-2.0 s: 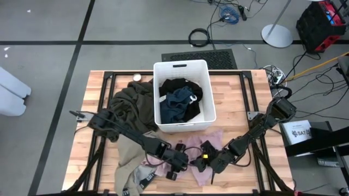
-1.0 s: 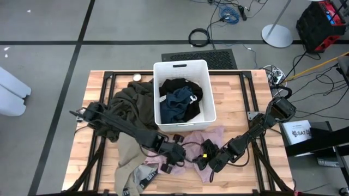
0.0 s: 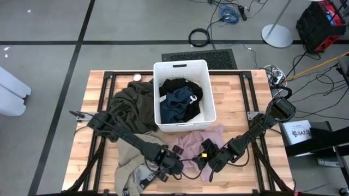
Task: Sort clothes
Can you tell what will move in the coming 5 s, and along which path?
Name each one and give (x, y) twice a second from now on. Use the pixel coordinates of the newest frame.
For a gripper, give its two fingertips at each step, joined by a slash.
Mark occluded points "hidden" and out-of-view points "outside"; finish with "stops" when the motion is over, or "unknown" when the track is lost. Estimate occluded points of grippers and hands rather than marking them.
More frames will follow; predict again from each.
pink shirt: (194, 152) (193, 152) (194, 152) (195, 152) (198, 151) (201, 150) (202, 150) (203, 149) (203, 150) (201, 151) (191, 143)
khaki shorts: (137, 163) (137, 163) (138, 163) (138, 163) (147, 164) (148, 164) stops
robot's left gripper: (179, 164)/(177, 169) (185, 156)/(183, 161) (170, 163)/(167, 168) (171, 164)/(167, 169) (185, 163)/(182, 168) (195, 155)/(192, 161) (199, 154)/(197, 160) (201, 151)/(199, 157) (198, 146)/(196, 152) (183, 145)/(182, 151) (163, 139)/(162, 146)
robot's right gripper: (192, 159)/(197, 156) (192, 159)/(197, 156) (192, 159)/(197, 156) (192, 159)/(197, 156) (192, 158)/(197, 155) (192, 159)/(197, 155) (194, 162)/(198, 158) (195, 157)/(198, 155) (205, 155)/(205, 154) (204, 165)/(204, 164) (199, 154)/(200, 153)

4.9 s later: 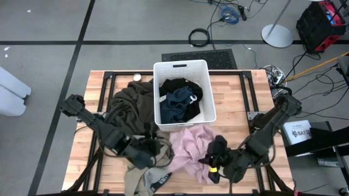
pink shirt: (194, 152) (183, 105) (181, 78) (182, 88) (183, 94) stops
robot's left gripper: (165, 137)/(165, 144) (157, 142)/(157, 148) (161, 147)/(160, 153) (161, 148)/(160, 154) (161, 148)/(161, 154) (162, 148)/(161, 154) (163, 149)/(162, 155) (160, 165)/(157, 172) (161, 168)/(159, 175) (165, 163)/(165, 170) (172, 150)/(172, 156)
robot's right gripper: (199, 159)/(200, 158) (192, 105)/(193, 104) (183, 78)/(183, 77) (185, 96)/(185, 95) (181, 98)/(185, 94) (172, 90)/(177, 84) (194, 99)/(202, 91) (190, 150)/(193, 137) (179, 174)/(180, 160) (173, 160)/(176, 148) (182, 158)/(185, 146)

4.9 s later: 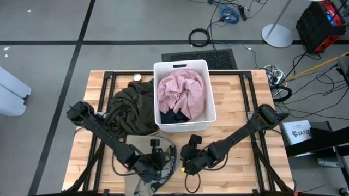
khaki shorts: (151, 164) (151, 164) (151, 164) (151, 164) (151, 163) (151, 163) (151, 162) (155, 163) (160, 164) (161, 164) (163, 164)
robot's left gripper: (170, 154)/(171, 160) (172, 142)/(173, 148) (172, 144)/(173, 149) (168, 139)/(169, 145) (168, 135)/(170, 140) (168, 141)/(168, 141) (161, 141)/(161, 141) (165, 161)/(165, 161) (165, 161)/(165, 161) (168, 164)/(168, 164) (172, 161)/(172, 162)
robot's right gripper: (181, 158)/(184, 147) (183, 157)/(187, 145) (184, 157)/(187, 145) (184, 157)/(187, 145) (184, 154)/(188, 143) (190, 142)/(196, 132) (202, 137)/(208, 130) (180, 157)/(181, 146) (177, 172)/(175, 159) (174, 167)/(172, 155) (172, 163)/(172, 160)

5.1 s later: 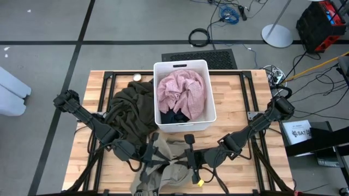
khaki shorts: (163, 164) (165, 163) (166, 162) (167, 162) (173, 159) (181, 152) (182, 152) (181, 152) (178, 152) (183, 130) (182, 135)
robot's left gripper: (172, 161)/(171, 162) (155, 150)/(154, 157) (142, 175)/(140, 182) (141, 185)/(137, 191) (153, 183)/(150, 188) (162, 174)/(159, 179) (161, 174)/(158, 179) (160, 173)/(160, 173) (157, 159)/(157, 159) (142, 132)/(142, 132) (143, 145)/(143, 146)
robot's right gripper: (172, 162)/(172, 161) (180, 157)/(180, 157) (182, 147)/(182, 147) (183, 148)/(183, 148) (185, 141)/(185, 141) (190, 133)/(190, 133) (191, 134)/(191, 134) (191, 134)/(191, 134) (200, 140)/(200, 140) (222, 112)/(222, 112) (213, 144)/(213, 144)

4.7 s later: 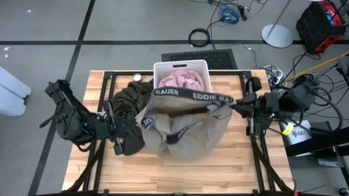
khaki shorts: (185, 121) (179, 144) (174, 162) (174, 161) (174, 161) (174, 161) (173, 159) (172, 158) (170, 158) (167, 158) (166, 158)
robot's left gripper: (139, 121)/(139, 121) (147, 171)/(147, 172) (161, 163)/(161, 163) (160, 162)/(160, 162) (160, 161)/(160, 163) (162, 160)/(161, 165) (166, 162)/(166, 167) (170, 165)/(169, 170) (161, 162)/(159, 167) (152, 156)/(150, 162) (145, 161)/(144, 166)
robot's right gripper: (226, 105)/(226, 105) (207, 174)/(207, 174) (191, 159)/(191, 159) (191, 164)/(191, 164) (192, 170)/(194, 163) (198, 170)/(198, 169) (201, 161)/(201, 161) (179, 155)/(179, 155) (171, 152)/(171, 152) (174, 153)/(174, 153) (174, 153)/(174, 153)

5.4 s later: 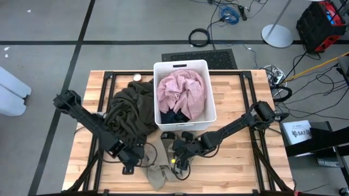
robot's left gripper: (140, 157)/(139, 162) (141, 157)/(141, 161) (143, 158)/(143, 159) (147, 162)/(147, 163) (160, 165)/(160, 165) (151, 179)/(151, 179) (166, 160)/(166, 160) (168, 161)/(168, 161) (170, 162)/(170, 162) (171, 162)/(171, 162) (167, 158)/(166, 162)
robot's right gripper: (174, 153)/(174, 153) (174, 153)/(174, 153) (174, 153)/(174, 153) (174, 151)/(174, 151) (169, 153)/(169, 153) (174, 146)/(174, 146) (168, 158)/(168, 157) (166, 169)/(166, 159) (165, 175)/(164, 162) (163, 168)/(163, 163) (164, 164)/(164, 163)

